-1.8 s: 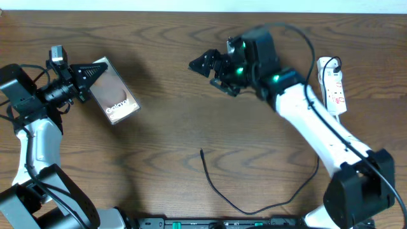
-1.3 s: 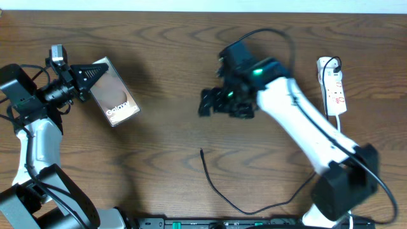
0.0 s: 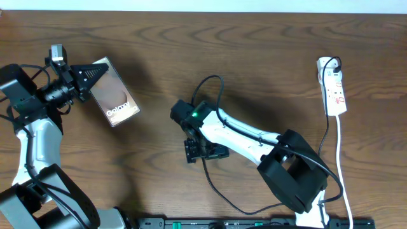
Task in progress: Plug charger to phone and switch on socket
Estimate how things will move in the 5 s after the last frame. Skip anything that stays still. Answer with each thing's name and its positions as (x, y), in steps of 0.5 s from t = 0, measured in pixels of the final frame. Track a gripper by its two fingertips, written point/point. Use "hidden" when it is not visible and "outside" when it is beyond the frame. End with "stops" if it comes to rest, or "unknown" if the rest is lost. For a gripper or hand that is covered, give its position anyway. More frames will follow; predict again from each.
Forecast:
black charger cable: (304, 184) (304, 184) (304, 184) (304, 184) (304, 184) (304, 184) (304, 184) (288, 176) (272, 167) (265, 163) (290, 178)
robot's right gripper: (196, 161)/(219, 157) (196, 158)/(214, 155) (198, 157)/(214, 155) (203, 156)/(210, 155) (205, 156)/(208, 156) (207, 158)/(207, 158) (205, 157)/(205, 157) (164, 147)/(164, 147) (152, 147)/(152, 147) (149, 141)/(149, 141) (205, 124)/(205, 124)

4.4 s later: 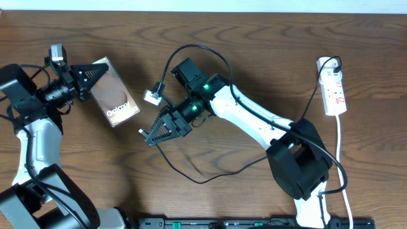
Galaxy smartphone: (113, 92) (113, 92) (113, 91) (113, 91) (113, 91) (113, 91) (117, 89) (122, 89) stops
black charger cable: (259, 160) (286, 175) (300, 191) (302, 193) (303, 194) (284, 181) (267, 166) (259, 159) (257, 157) stops
robot's left gripper: (107, 67)/(107, 66) (107, 67)/(106, 66) (106, 66)/(106, 66) (106, 66)/(106, 66) (106, 66)/(106, 66) (106, 66)/(106, 65) (108, 64)/(108, 64) (119, 64)/(119, 64) (117, 61)/(117, 60) stops
robot's right gripper: (148, 142)/(148, 142) (186, 124)/(186, 124) (230, 136)/(230, 136) (230, 155)/(230, 155) (228, 163)/(228, 163) (187, 143)/(187, 143) (156, 137)/(156, 137) (150, 134)/(150, 134) stops

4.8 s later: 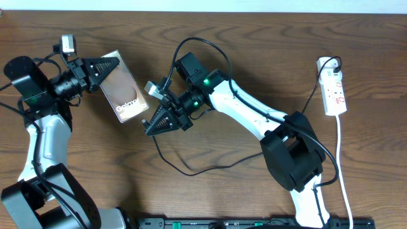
robot's right gripper: (148, 133)/(148, 133) (147, 132)/(147, 132) (144, 128)/(144, 128) (144, 128)/(144, 128) (142, 126)/(142, 126) stops

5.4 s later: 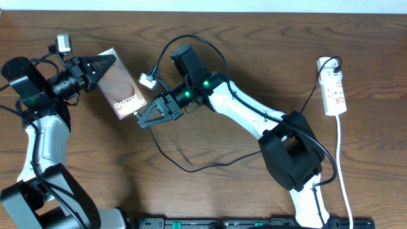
Galaxy smartphone: (120, 83) (119, 82) (117, 80) (116, 79) (115, 78) (114, 76) (116, 76) (121, 78) (123, 84) (123, 101) (118, 115)
black charger cable: (253, 154) (253, 154) (252, 152) (252, 152) (252, 151) (252, 151) (253, 151) (254, 151) (256, 154) (260, 161) (261, 163)
robot's left gripper: (115, 59)/(115, 58) (114, 58)/(114, 58) (112, 57)/(112, 56) (111, 57)/(111, 56) (110, 56)/(110, 56) (110, 56)/(110, 56) (110, 56)/(110, 56) (118, 60)/(118, 60) (118, 62)/(118, 61) (117, 90)/(117, 89) (113, 108)/(113, 107)
robot's right gripper: (140, 123)/(140, 123) (139, 122)/(139, 122) (137, 118)/(137, 118) (136, 116)/(136, 116) (135, 113)/(135, 113) (136, 108)/(136, 108) (136, 107)/(136, 107) (134, 99)/(139, 93) (135, 97)/(141, 91) (155, 78)/(160, 74) (158, 77)/(162, 74)

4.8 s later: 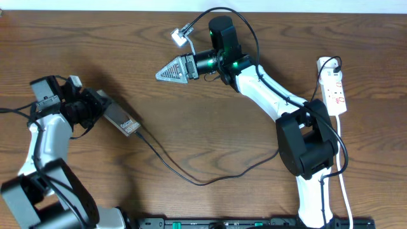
Galaxy smartphone: (117, 113) (121, 117) (125, 121) (129, 122) (133, 119) stops
robot's left gripper: (109, 101)/(109, 100) (116, 112)/(116, 111) (115, 113)/(116, 111) (115, 117)/(118, 112) (113, 121)/(121, 108) (106, 112)/(116, 96) (115, 92)/(137, 83) (144, 82)/(170, 75) (152, 86)/(178, 80) stops
robot's right gripper: (157, 76)/(162, 73) (158, 77)/(163, 74) (158, 77)/(163, 75) (158, 77)/(163, 75) (158, 78)/(163, 75) (158, 78)/(163, 76) (172, 87)/(191, 90) (231, 45)/(257, 50) (331, 8)/(358, 22) (370, 41)/(396, 54) (343, 64)/(364, 74)

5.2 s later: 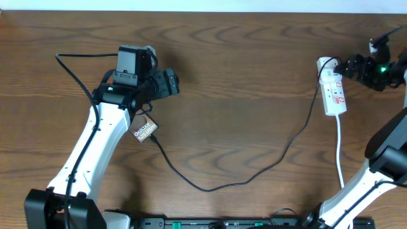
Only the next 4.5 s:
robot's right gripper: (336, 69)/(357, 79) (326, 70)/(347, 78) (324, 74)/(345, 82) (321, 73)/(342, 82) (318, 75)/(339, 82) (316, 75)/(338, 83) (319, 76)/(336, 84) (317, 74)/(338, 84) (328, 78)/(354, 90) (342, 67)/(369, 84)

